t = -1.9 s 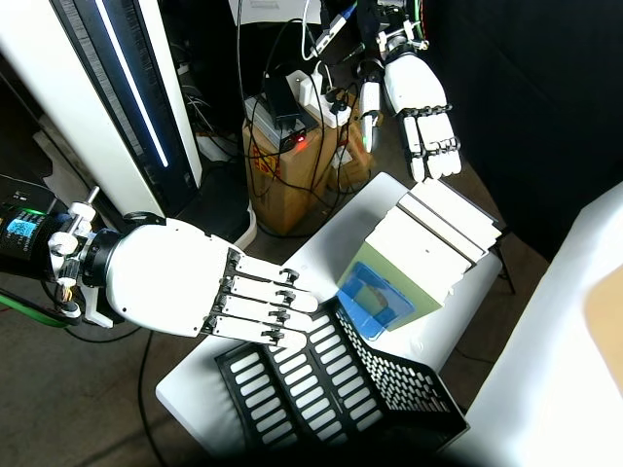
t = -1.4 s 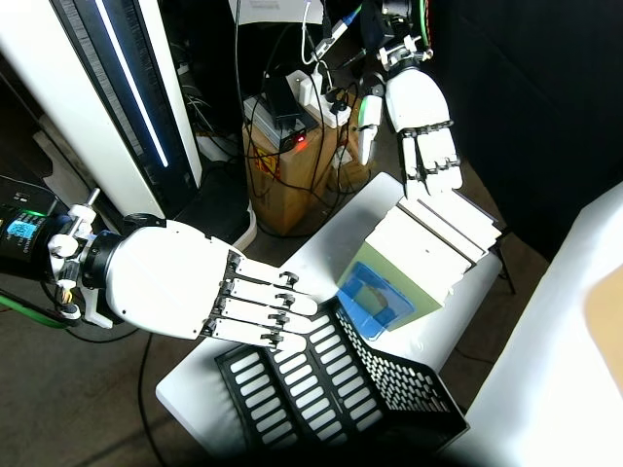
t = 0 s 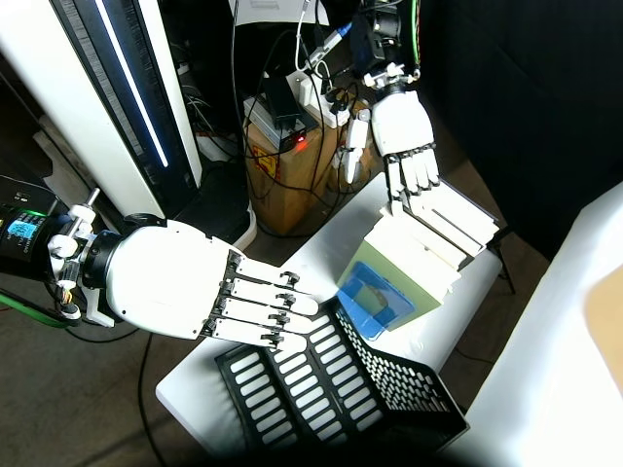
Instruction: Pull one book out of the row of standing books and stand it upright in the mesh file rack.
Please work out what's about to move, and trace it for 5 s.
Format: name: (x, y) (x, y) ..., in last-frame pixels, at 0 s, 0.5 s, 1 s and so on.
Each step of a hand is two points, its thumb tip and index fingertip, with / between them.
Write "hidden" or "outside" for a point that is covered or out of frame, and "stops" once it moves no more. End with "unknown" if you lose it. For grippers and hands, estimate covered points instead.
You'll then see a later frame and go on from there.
beige paperback book: (411, 249) (397, 239) (380, 229) (370, 222) stops
left robot hand: (227, 254)/(311, 285) (227, 254)/(311, 285) (227, 254)/(311, 285) (228, 250)/(311, 278) (270, 221)/(334, 225) (311, 204)/(349, 183) (333, 202)/(362, 168) (344, 207)/(376, 169) (351, 206)/(388, 166) (356, 201)/(398, 161) (358, 212)/(399, 179)
right robot hand: (349, 182)/(397, 214) (331, 170)/(377, 204) (312, 154)/(353, 192) (311, 144)/(352, 183) (381, 141)/(430, 167) (431, 135)/(486, 154) (452, 131)/(511, 148) (460, 130)/(522, 147) (465, 127)/(529, 143) (467, 124)/(534, 136) (466, 123)/(533, 136)

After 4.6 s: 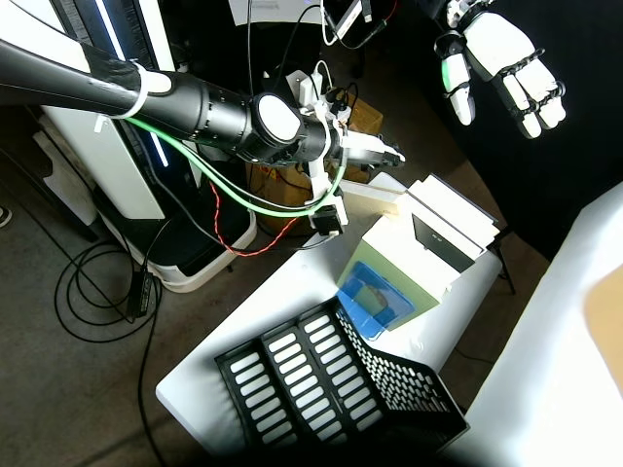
beige paperback book: (370, 222) (370, 222) (370, 222) (370, 222) (370, 222) (359, 225) (360, 210) (362, 194) (371, 181) (381, 179) (371, 206)
left robot hand: (358, 203)/(400, 162) (357, 214)/(398, 183) (360, 217)/(402, 189) (362, 218)/(404, 191) (362, 218)/(403, 193) (356, 219)/(378, 197) (354, 203)/(376, 179) (354, 188)/(377, 162) (361, 180)/(390, 155) (368, 174)/(403, 150) (354, 193)/(400, 172)

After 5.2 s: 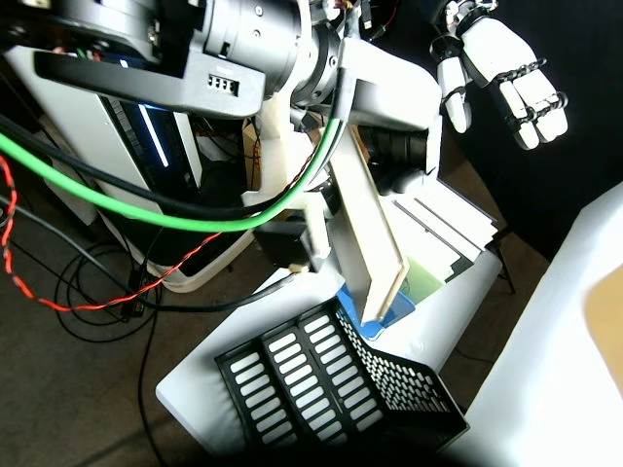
beige paperback book: (361, 225) (348, 271) (380, 315) (383, 349) (361, 378) (362, 393) (364, 398) (366, 399) (367, 399) (364, 398) (361, 388)
left robot hand: (343, 207)/(394, 188) (329, 258)/(378, 253) (362, 300)/(404, 291) (368, 336)/(414, 331) (344, 369)/(389, 373) (346, 386)/(390, 398) (347, 392)/(392, 405) (349, 394)/(395, 409) (351, 394)/(396, 410) (348, 392)/(394, 407) (344, 380)/(390, 389)
right robot hand: (461, 131)/(531, 148) (458, 133)/(526, 151) (456, 133)/(522, 150) (450, 134)/(518, 150) (453, 133)/(520, 147) (452, 136)/(518, 151) (450, 136)/(516, 150) (447, 136)/(516, 149) stops

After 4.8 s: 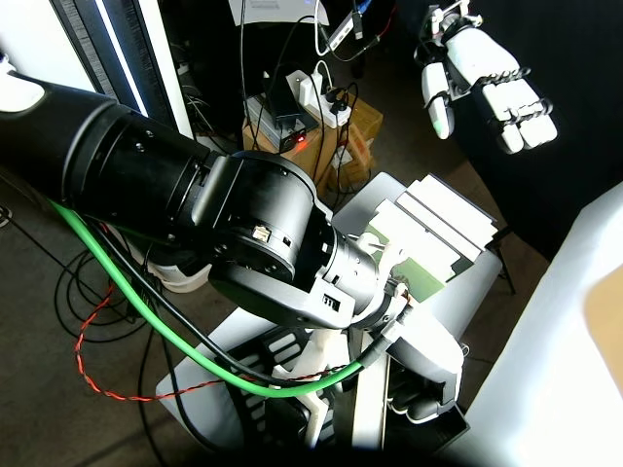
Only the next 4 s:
beige paperback book: (362, 396) (359, 376) (357, 358) (352, 358) stops
left robot hand: (346, 390)/(392, 403) (341, 365)/(387, 368) (331, 362)/(450, 353) (312, 339)/(474, 325) (307, 307)/(457, 302) (300, 275)/(429, 277) (277, 246)/(385, 268) (250, 233)/(347, 278) (242, 231)/(335, 271)
right robot hand: (444, 138)/(515, 152) (442, 136)/(514, 150) (443, 131)/(517, 141) (445, 128)/(520, 136) (442, 129)/(515, 139) (436, 127)/(508, 138) (431, 116)/(503, 123) (427, 103)/(500, 104) (422, 98)/(494, 97)

